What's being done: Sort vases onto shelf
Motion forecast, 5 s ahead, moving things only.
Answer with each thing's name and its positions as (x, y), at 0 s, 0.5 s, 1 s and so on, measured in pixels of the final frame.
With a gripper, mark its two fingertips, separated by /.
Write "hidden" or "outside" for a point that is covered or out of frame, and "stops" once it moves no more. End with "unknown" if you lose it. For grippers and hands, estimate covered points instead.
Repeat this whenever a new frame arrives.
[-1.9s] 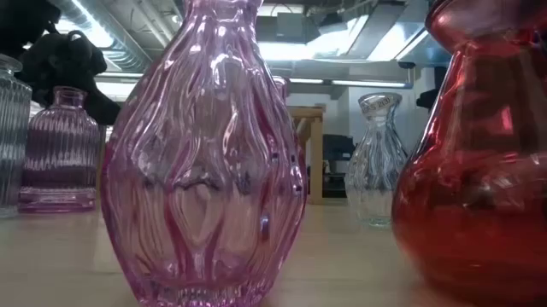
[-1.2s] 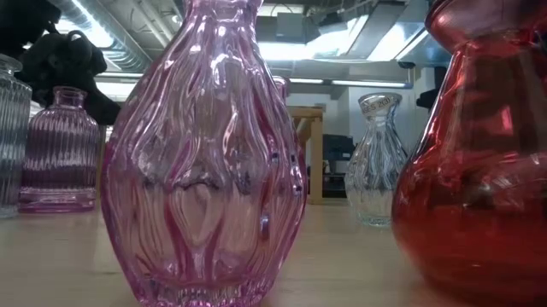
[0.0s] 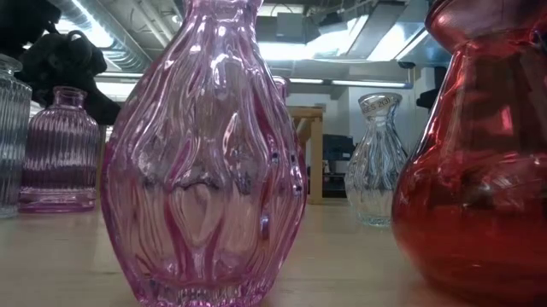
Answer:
robot's left gripper: (131, 122)/(130, 121) (131, 122)/(130, 121) (131, 122)/(130, 121) (137, 109)/(137, 108) outside outside outside outside outside outside outside
robot's right gripper: (418, 101)/(415, 104) (415, 75)/(414, 80) (423, 46)/(423, 55) (444, 25)/(443, 37) outside outside (419, 50)/(430, 45) (423, 120)/(456, 121) (429, 142)/(465, 144) (419, 152)/(453, 153) (407, 163)/(439, 164)

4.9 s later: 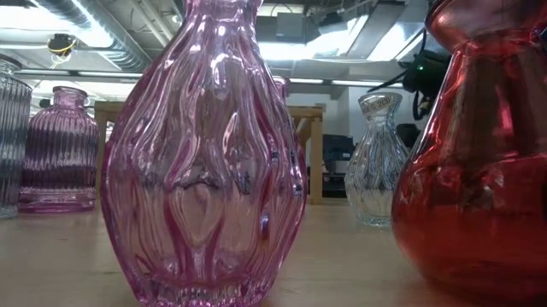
small clear glass vase: hidden hidden hidden (408, 162) (340, 90) (291, 50) (251, 19) hidden hidden hidden hidden
robot's right gripper: (408, 162)/(440, 163) (413, 166)/(436, 166) (414, 164)/(425, 164) (380, 142)/(389, 143) (340, 68)/(346, 71) (287, 35)/(291, 38) (238, 41)/(241, 46) (226, 73)/(230, 76) (226, 89)/(230, 92) (222, 86)/(229, 91) (222, 54)/(232, 61)

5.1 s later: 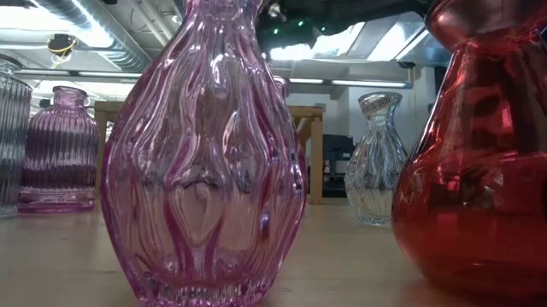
small pink glass vase: (273, 149) (273, 149) (273, 149) (273, 149) (273, 149) (273, 149) (273, 149) (252, 99) (232, 38) (240, 57) (245, 68)
robot's right gripper: (222, 40)/(231, 48) outside (337, 2)/(315, 22) (332, 91)/(311, 110) (283, 76)/(262, 92) (259, 82)/(240, 97) (259, 84)/(248, 93) (261, 49)/(250, 54) outside (263, 14)/(264, 17) (254, 58)/(256, 62)

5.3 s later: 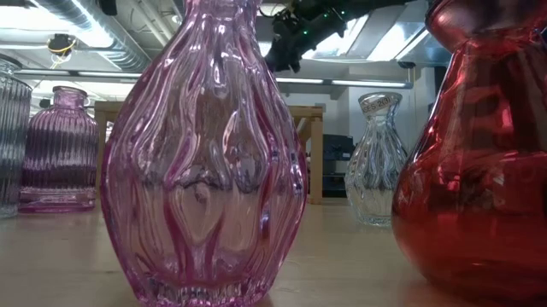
robot's right gripper: (257, 66)/(258, 69) (254, 71)/(256, 75) (253, 71)/(256, 76) (250, 46)/(253, 52) (283, 54)/(284, 56) (279, 88)/(282, 89) (272, 108)/(275, 108) (271, 106)/(274, 108) (258, 94)/(261, 97) (253, 92)/(256, 94) (258, 95)/(261, 96)

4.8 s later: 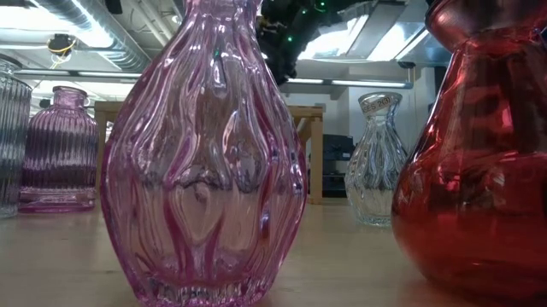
clear rippled vase with label: (379, 162) (379, 162) (379, 162) (379, 162) (379, 162) (379, 162) (379, 162) (375, 160) (296, 75) (242, 43) hidden
robot's right gripper: (256, 94)/(260, 95) (261, 96)/(265, 97) (268, 79)/(271, 81) (346, 21)/(339, 28) (368, 28)/(353, 48) (400, 67)/(358, 97) (387, 105)/(348, 125) (364, 120)/(348, 127) (289, 18)/(281, 28) (223, 32)/(225, 36) (219, 69)/(223, 73)

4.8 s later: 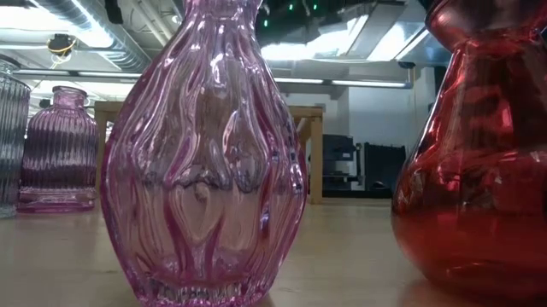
robot's left gripper: outside outside outside outside outside outside (141, 32)/(141, 31) (129, 81)/(130, 80) (143, 103)/(145, 103) (158, 103)/(159, 102) (160, 101)/(161, 100)
robot's right gripper: (211, 55)/(215, 60) (221, 73)/(225, 77) (216, 75)/(221, 80) (213, 66)/(219, 73) (213, 63)/(219, 70) (211, 60)/(217, 67) (208, 37)/(212, 43) (211, 45)/(213, 47) (213, 50)/(215, 51) (218, 60)/(220, 61) (216, 73)/(217, 74)

